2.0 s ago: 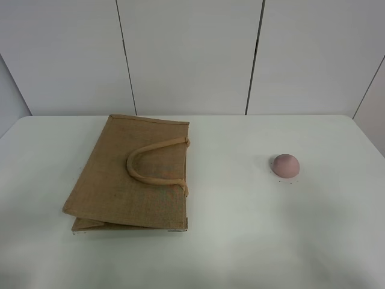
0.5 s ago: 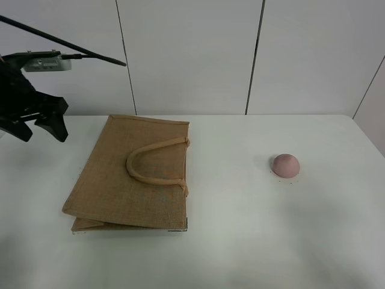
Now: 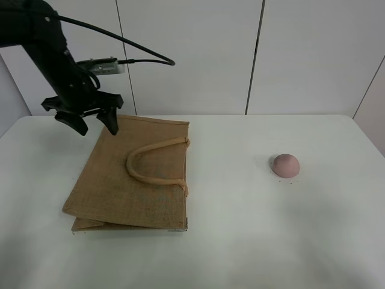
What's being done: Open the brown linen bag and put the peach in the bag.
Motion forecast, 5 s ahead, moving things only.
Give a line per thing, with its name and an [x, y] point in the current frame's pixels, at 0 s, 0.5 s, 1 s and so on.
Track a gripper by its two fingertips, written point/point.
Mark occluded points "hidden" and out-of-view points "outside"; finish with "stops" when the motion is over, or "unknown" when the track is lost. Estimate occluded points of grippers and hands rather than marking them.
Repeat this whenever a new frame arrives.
brown linen bag: [134, 176] [134, 176] [134, 176] [134, 176] [134, 176] [135, 178] [135, 177] [134, 171] [132, 163] [135, 158] [144, 154]
left gripper: [84, 135]/[115, 134] [97, 144]/[126, 144] [110, 153]/[138, 154] [120, 160]/[146, 162] [118, 164]/[143, 164] [122, 169]/[139, 170] [126, 160]/[133, 161] [119, 112]/[127, 114] [109, 66]/[118, 68] [103, 45]/[112, 46] [101, 39]/[111, 41]

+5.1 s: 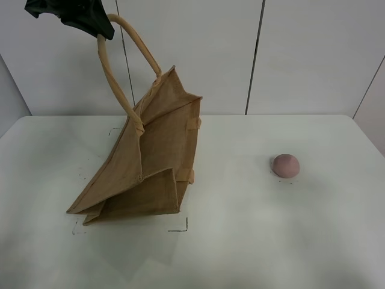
pink peach: [286, 166] [286, 166] [286, 166] [286, 166] [287, 166] [258, 144] [229, 122] [202, 107] [183, 117] [164, 128] [152, 139]
right gripper: outside outside [287, 151]/[324, 147] [272, 166]/[305, 164] [271, 172]/[302, 170] [247, 151]/[266, 143] [224, 129]/[231, 116] [201, 115]/[199, 98] [183, 130]/[181, 113] [165, 144]/[163, 129] [154, 154]/[152, 139]

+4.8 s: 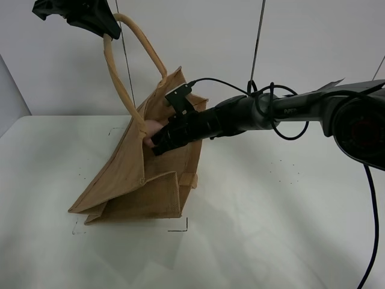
pink peach: [153, 134] [150, 147] [147, 157] stops
right gripper: [155, 153]/[153, 138] [152, 156]/[150, 141] [153, 156]/[151, 140] [180, 149]/[185, 133] [258, 149]/[292, 141] [312, 155]/[352, 152] [325, 180]/[369, 176] outside outside outside outside

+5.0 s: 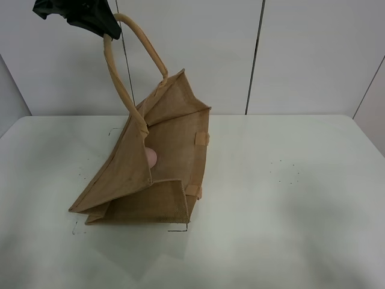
brown linen bag: [150, 158] [150, 158] [154, 170] [154, 173] stops
left gripper: [106, 37]/[117, 39] [106, 38]/[118, 40] [130, 82]/[139, 84] [136, 109]/[153, 109] [143, 135]/[167, 133] [115, 124]/[143, 125] [80, 119]/[109, 120] [34, 142]/[71, 142] [7, 206]/[31, 205] [0, 271]/[3, 269] outside

